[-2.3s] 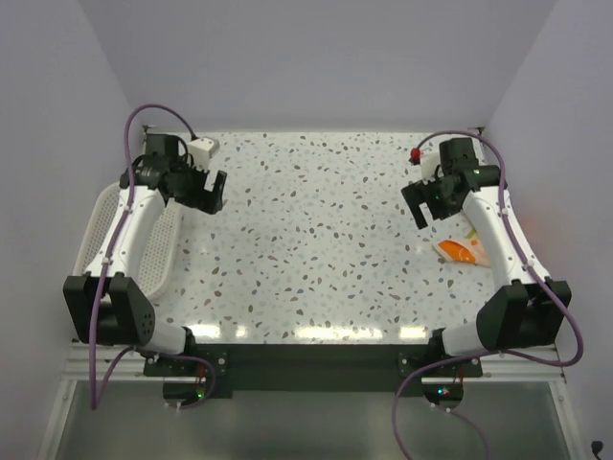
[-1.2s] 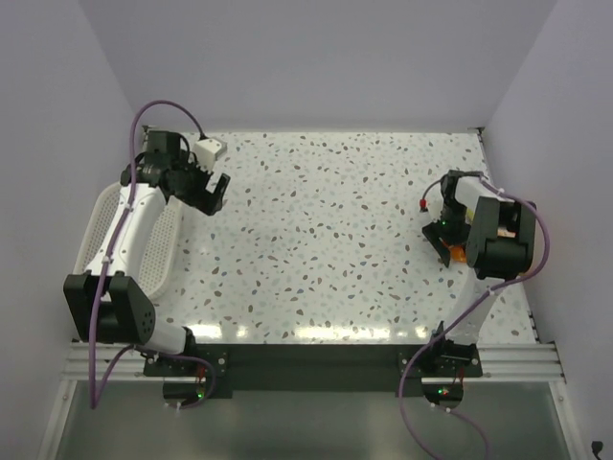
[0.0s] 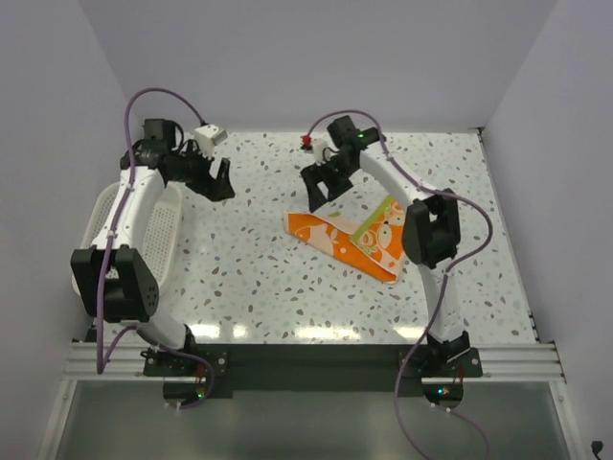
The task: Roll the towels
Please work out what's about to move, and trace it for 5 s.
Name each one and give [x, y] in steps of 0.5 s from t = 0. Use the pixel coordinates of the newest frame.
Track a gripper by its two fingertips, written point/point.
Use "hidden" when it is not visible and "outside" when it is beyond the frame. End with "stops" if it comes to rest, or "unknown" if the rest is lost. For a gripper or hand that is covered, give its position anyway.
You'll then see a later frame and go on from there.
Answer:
orange patterned towel: [358, 240] [358, 240] [358, 240] [358, 240] [347, 237] [341, 235] [340, 236] [335, 224] [331, 224] stops
robot's left gripper: [215, 181]/[235, 194] [265, 208]/[276, 220] [275, 210]/[288, 221] [286, 211]/[291, 215] [273, 196]/[273, 196] [273, 209]/[273, 209] [272, 209]/[272, 209] [256, 183]/[256, 183] [230, 194]/[230, 194] stops
robot's right gripper: [311, 210]/[328, 200] [370, 220]/[386, 211] [360, 237]/[374, 230] [366, 236]/[367, 236] [373, 226]/[387, 221] [330, 236]/[343, 229] [337, 237]/[342, 235] [388, 209]/[389, 209] [408, 250]/[414, 248] [388, 203]/[403, 198] [370, 207]/[383, 201]

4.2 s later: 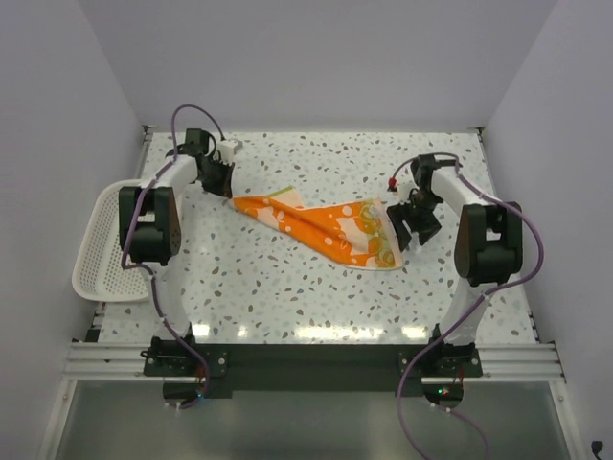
orange patterned towel: [329, 228] [330, 227] [330, 226] [323, 205] [321, 180] [323, 218] [319, 218] [316, 216] [316, 216] [316, 216] [314, 221]
robot's left gripper: [231, 195]/[231, 195] [231, 195]/[231, 195] [234, 194]/[234, 194] [232, 172]/[232, 172] [222, 149]/[222, 149] [218, 186]/[218, 186] [240, 185]/[240, 185] [227, 169]/[240, 176] [230, 220]/[233, 222] [233, 236]/[234, 236] [229, 243]/[232, 246]
robot's right gripper: [401, 249]/[420, 243] [378, 209]/[393, 204] [371, 203]/[382, 199] [380, 189]/[380, 189] [411, 142]/[412, 142] [421, 183]/[421, 182] [394, 189]/[395, 189] [392, 180]/[413, 173] [387, 234]/[394, 230] [396, 247]/[400, 245] [391, 252]/[399, 246]

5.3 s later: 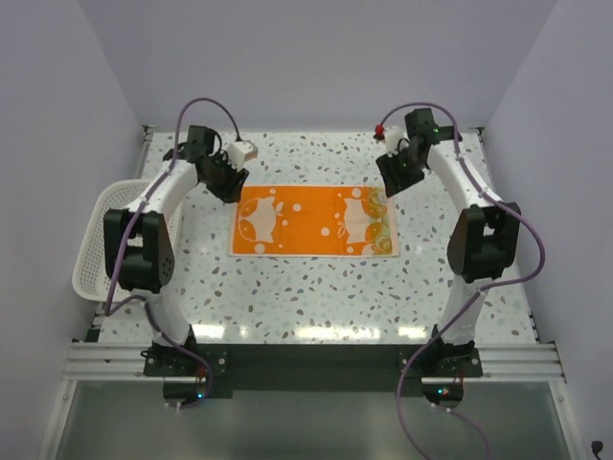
orange patterned towel: [314, 221] [314, 221] [314, 221] [314, 221] [314, 221] [314, 221] [314, 221] [315, 219] [315, 220] [315, 228] [314, 234]
robot's left gripper: [231, 192]/[240, 200] [232, 202]/[239, 210] [235, 178]/[244, 183] [235, 176]/[243, 181] [230, 180]/[236, 182] [232, 182]/[238, 185] [237, 184]/[239, 185] [238, 178]/[238, 178] [231, 180]/[231, 180] [227, 222]/[227, 222] [229, 236]/[229, 236]
robot's right gripper: [387, 196]/[399, 190] [389, 207]/[397, 202] [382, 187]/[391, 183] [380, 188]/[388, 185] [384, 186]/[385, 186] [384, 186]/[385, 186] [384, 185]/[385, 185] [387, 182]/[387, 182] [392, 179]/[392, 179] [396, 214]/[396, 213] [395, 229]/[395, 229]

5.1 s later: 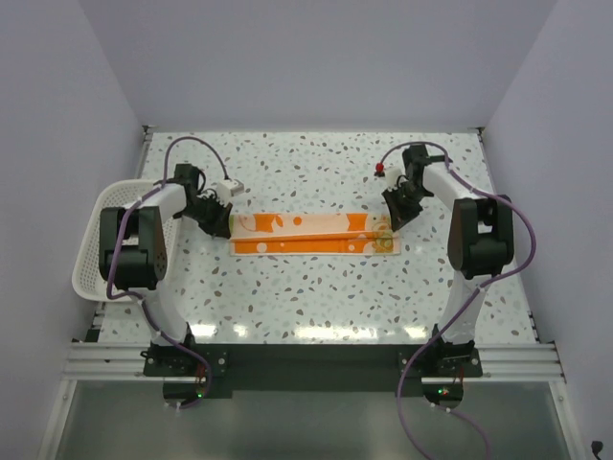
robot's left gripper: [229, 235]/[229, 236] [227, 233]/[227, 233] [230, 249]/[230, 249] [227, 247]/[231, 250] [226, 224]/[232, 229] [227, 210]/[237, 218] [233, 214]/[242, 222] [236, 216]/[238, 218] [238, 204]/[238, 204] stops
robot's right gripper: [395, 229]/[395, 229] [398, 232]/[399, 232] [396, 239]/[397, 239] [393, 244]/[404, 238] [389, 219]/[400, 213] [387, 224]/[398, 216] [386, 224]/[395, 217] [391, 226]/[394, 223] [398, 200]/[398, 199] [382, 232]/[392, 220] [383, 232]/[389, 223]

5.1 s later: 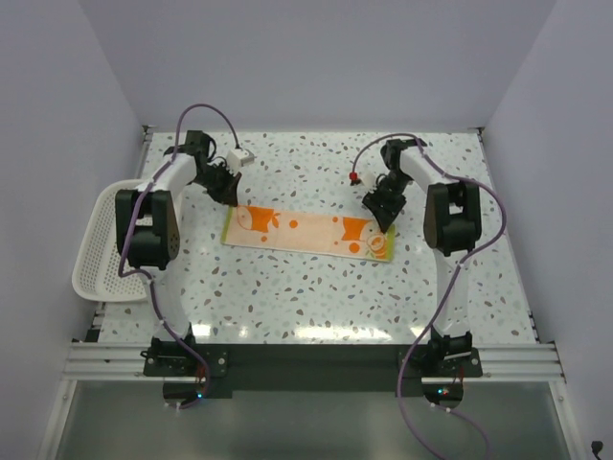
orange patterned towel: [307, 234] [311, 226] [318, 222] [318, 239] [312, 231] [311, 223] [311, 223] [313, 219] [313, 219] [314, 218] [321, 216]
robot's left gripper: [237, 204]/[237, 204] [237, 202]/[237, 202] [232, 200]/[232, 200] [233, 223]/[233, 223] [236, 204]/[236, 204] [226, 192]/[235, 197] [243, 206]/[250, 212] [245, 215]/[252, 220] [244, 209]/[253, 215] stops
robot's right gripper: [384, 231]/[389, 223] [389, 222]/[390, 222] [407, 210]/[407, 210] [407, 234]/[407, 234] [390, 216]/[390, 216] [390, 215]/[398, 207] [381, 212]/[387, 207] [379, 202]/[393, 193] [383, 224]/[399, 222] [391, 221]/[392, 221] [405, 207]/[406, 207]

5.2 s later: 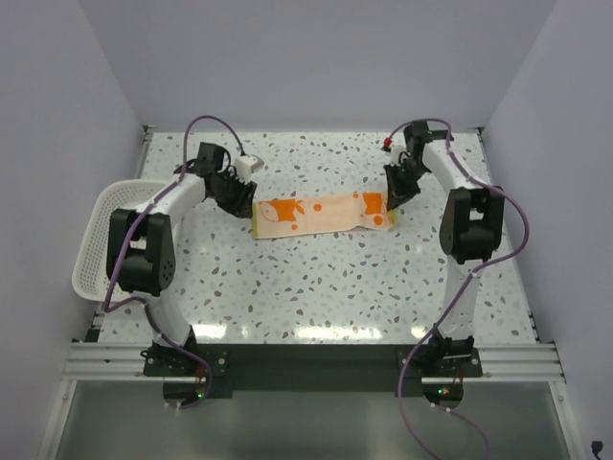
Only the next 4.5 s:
orange patterned towel: [324, 215] [318, 215] [318, 215] [317, 215] [317, 221] [317, 227] [319, 228] [327, 223] [325, 221] [322, 221]
robot's left gripper: [242, 209]/[252, 215] [242, 210]/[251, 215] [242, 210]/[251, 216] [248, 215]/[253, 218] [253, 218]/[257, 220] [258, 178]/[266, 183] [256, 204]/[265, 209] [278, 198]/[285, 202] [282, 186]/[291, 191] [296, 195]/[302, 198]
robot's right gripper: [390, 209]/[390, 209] [366, 207]/[366, 207] [349, 216]/[357, 215] [357, 189]/[364, 188] [358, 205]/[364, 204] [353, 241]/[361, 240] [367, 234]/[379, 232] [365, 255]/[376, 253] [347, 269]/[358, 268] [339, 235]/[348, 233]

